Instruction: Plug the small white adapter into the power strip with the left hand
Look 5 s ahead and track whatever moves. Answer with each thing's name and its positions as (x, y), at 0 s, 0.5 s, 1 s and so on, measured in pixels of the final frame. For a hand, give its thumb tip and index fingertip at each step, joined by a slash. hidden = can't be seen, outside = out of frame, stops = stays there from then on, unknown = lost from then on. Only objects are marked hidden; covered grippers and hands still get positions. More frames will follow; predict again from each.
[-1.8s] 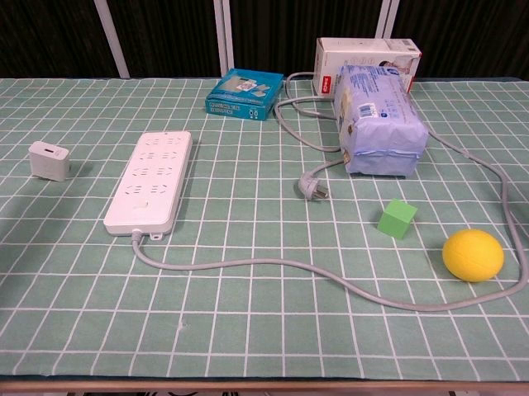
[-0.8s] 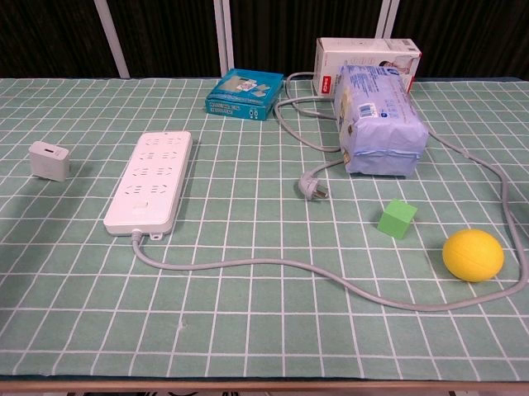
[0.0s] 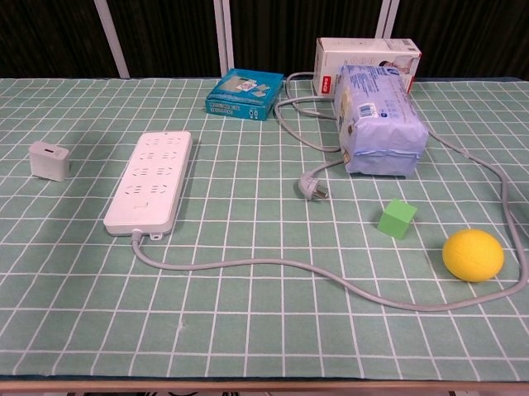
small white adapter: (50, 161) (50, 161) (50, 161) (50, 161) (50, 160) (56, 159) (62, 146) (76, 103) (100, 96) (119, 119) (127, 146)
left robot hand: outside outside (37, 169)/(62, 138) (45, 169)/(65, 145) (47, 168)/(63, 147) (56, 166)/(69, 147) (65, 153)/(76, 132) (77, 109)/(80, 81) (98, 102)/(101, 72) (118, 126)/(124, 97) (127, 152)/(136, 126)

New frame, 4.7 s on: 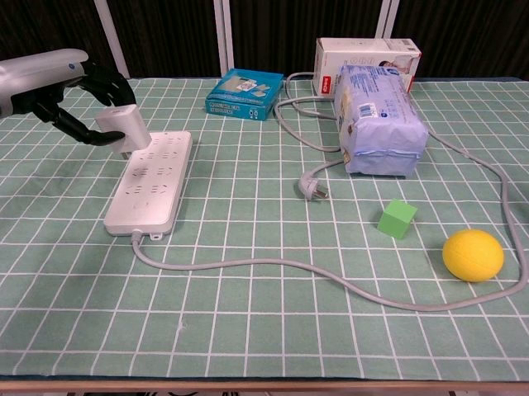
small white adapter: (124, 129) (131, 151) (137, 160) (138, 162) (138, 163) (139, 164) (141, 167) (139, 170) (138, 172) stops
left robot hand: (123, 135)/(131, 107) (131, 158)/(140, 132) (137, 167)/(147, 141) (139, 169)/(148, 143) (139, 171)/(149, 145) (140, 172)/(150, 146) (141, 175)/(151, 149) (140, 177)/(150, 152) (139, 180)/(149, 154) (139, 183)/(150, 157) (139, 185)/(150, 158)

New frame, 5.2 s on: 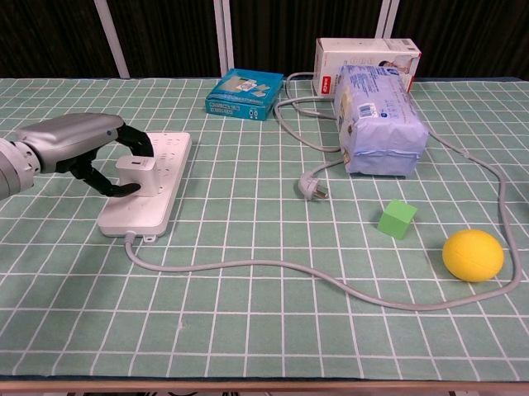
left robot hand: (139, 186)/(150, 158) (136, 183)/(148, 156) (134, 188)/(146, 160) (132, 192)/(150, 159) (126, 192)/(158, 147) (130, 163)/(160, 115) (109, 116)/(132, 113) (108, 150)/(135, 123) (122, 182)/(146, 157) (119, 185)/(144, 160) (100, 176)/(131, 153)

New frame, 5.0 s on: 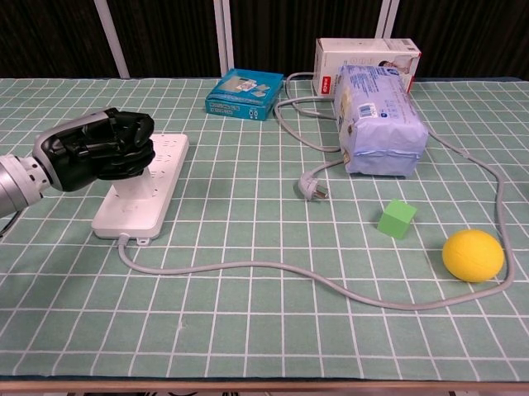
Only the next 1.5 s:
left robot hand: (100, 176)/(131, 153) (92, 152)/(122, 128) (64, 82)/(91, 51) outside

